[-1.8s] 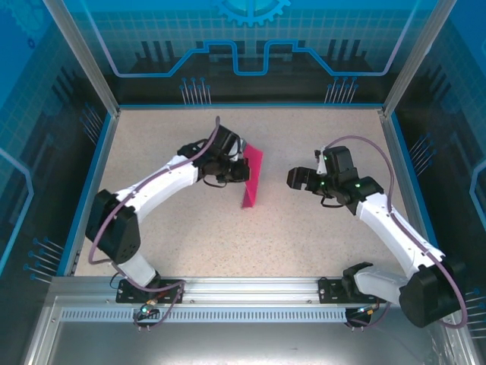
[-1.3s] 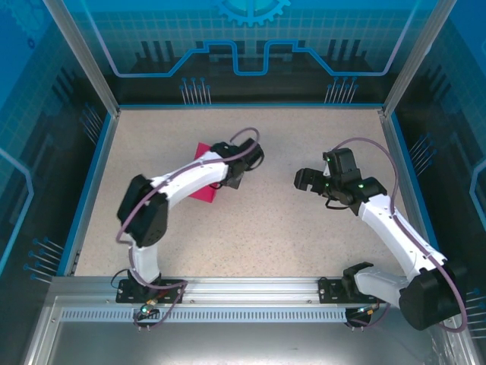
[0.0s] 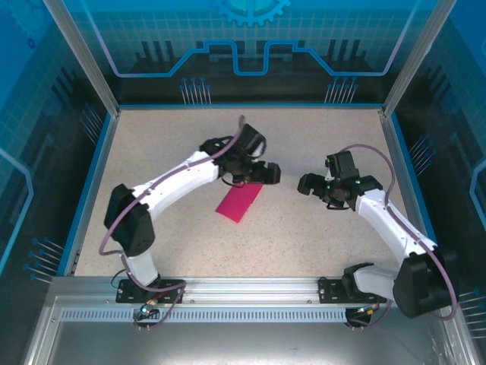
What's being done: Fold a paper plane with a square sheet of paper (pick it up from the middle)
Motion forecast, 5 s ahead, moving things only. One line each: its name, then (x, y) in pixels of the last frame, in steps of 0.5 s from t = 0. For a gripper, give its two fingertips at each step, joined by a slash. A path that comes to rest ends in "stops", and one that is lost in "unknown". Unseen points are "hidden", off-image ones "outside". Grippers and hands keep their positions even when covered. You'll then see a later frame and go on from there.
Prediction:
pink paper sheet: (241, 198) (240, 199) (240, 200) (245, 202) (253, 206) (256, 208) (256, 208) (256, 207) (255, 207) (255, 207) (257, 211)
robot's left gripper: (251, 179)/(275, 180) (190, 188)/(211, 173) (175, 194)/(193, 175) (184, 190)/(200, 172) (223, 192)/(232, 186) (247, 204)/(251, 203) (245, 208)/(246, 207) stops
robot's right gripper: (303, 187)/(325, 196) (229, 189)/(244, 189) (212, 202)/(225, 201) (229, 221)/(240, 215) (253, 203)/(269, 203) (266, 217)/(282, 223) (265, 225)/(277, 230) (260, 227)/(270, 231) (258, 220)/(267, 225) (259, 218)/(265, 222) (269, 226)/(269, 226)

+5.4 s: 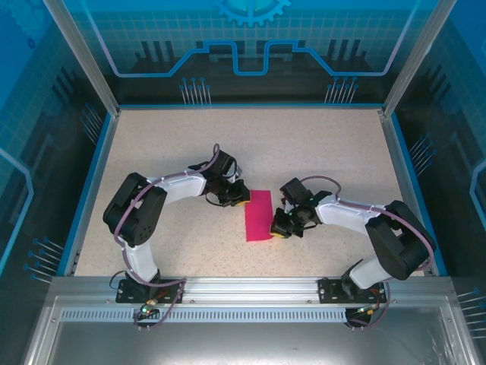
robot's right gripper: (273, 233)/(273, 233) (268, 228)/(268, 228) (256, 217)/(256, 217) stops

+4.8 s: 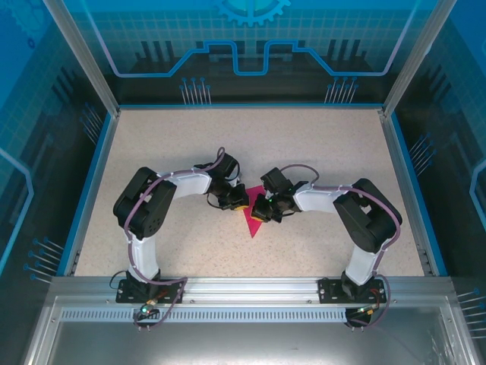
robot's left gripper: (246, 207)/(247, 207) (246, 207)/(247, 207) (244, 207)/(247, 206) (230, 198)/(234, 196) (235, 203)/(238, 201) (238, 204)/(240, 202) (244, 207)/(244, 207) (247, 216)/(248, 216) stops
robot's right gripper: (254, 217)/(254, 217) (253, 216)/(253, 216) (250, 215)/(254, 217) (246, 213)/(254, 217) (249, 215)/(254, 218) (251, 216)/(254, 218) (253, 217)/(253, 217) (253, 217)/(253, 217) (253, 217)/(253, 217) (255, 219)/(255, 219) (267, 217)/(267, 217)

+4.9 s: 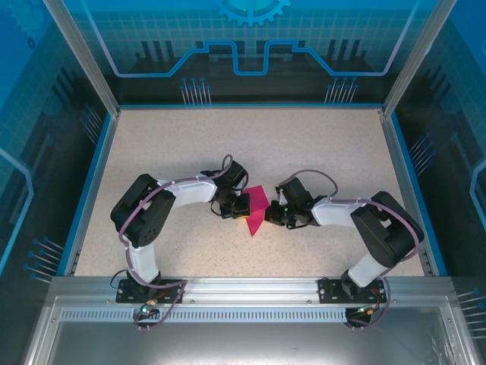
robot's right gripper: (266, 218)/(266, 218) (259, 214)/(259, 214) (276, 201)/(276, 201) (252, 222)/(252, 222) (250, 230)/(250, 230) (251, 234)/(251, 234) (256, 230)/(256, 230) (252, 228)/(252, 228) (256, 214)/(256, 214) (261, 220)/(261, 220) (253, 218)/(253, 218)

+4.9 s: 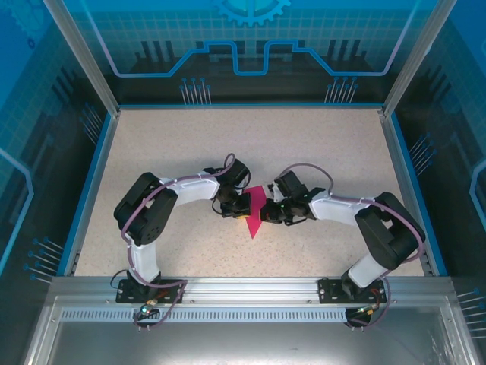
pink paper sheet: (254, 208) (254, 208) (254, 208) (254, 208) (254, 208) (253, 207) (259, 198) (268, 189) (271, 201) (271, 211) (270, 211)
robot's left gripper: (245, 216)/(246, 216) (245, 216)/(245, 216) (245, 216)/(246, 216) (245, 216)/(245, 216) (245, 216)/(245, 216) (244, 215)/(245, 215) (232, 199)/(243, 197) (221, 193)/(241, 189) (236, 204)/(254, 210) (247, 210)/(263, 222) (254, 219)/(263, 229)
robot's right gripper: (261, 218)/(261, 218) (254, 226)/(254, 226) (265, 215)/(270, 217) (267, 212)/(273, 215) (262, 208)/(266, 211) (258, 210)/(261, 212) (266, 204)/(266, 204) (270, 191)/(270, 191) (272, 205)/(272, 205) (275, 216)/(275, 216) (271, 213)/(271, 213)

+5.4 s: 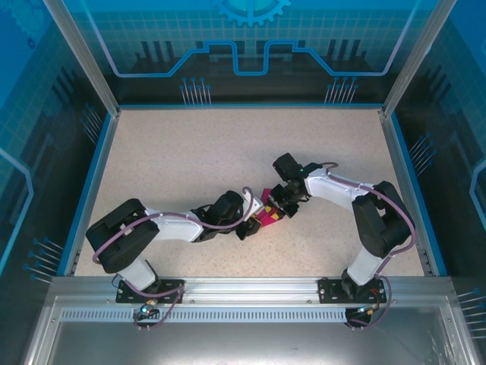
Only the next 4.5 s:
robot's right gripper: (269, 212)/(272, 216) (274, 208)/(275, 210) (272, 209)/(273, 210) (268, 202)/(278, 212) (269, 198)/(280, 208) (266, 198)/(277, 209) (271, 206)/(274, 208) (270, 206)/(273, 209) (268, 203)/(276, 212) (275, 196)/(290, 208)

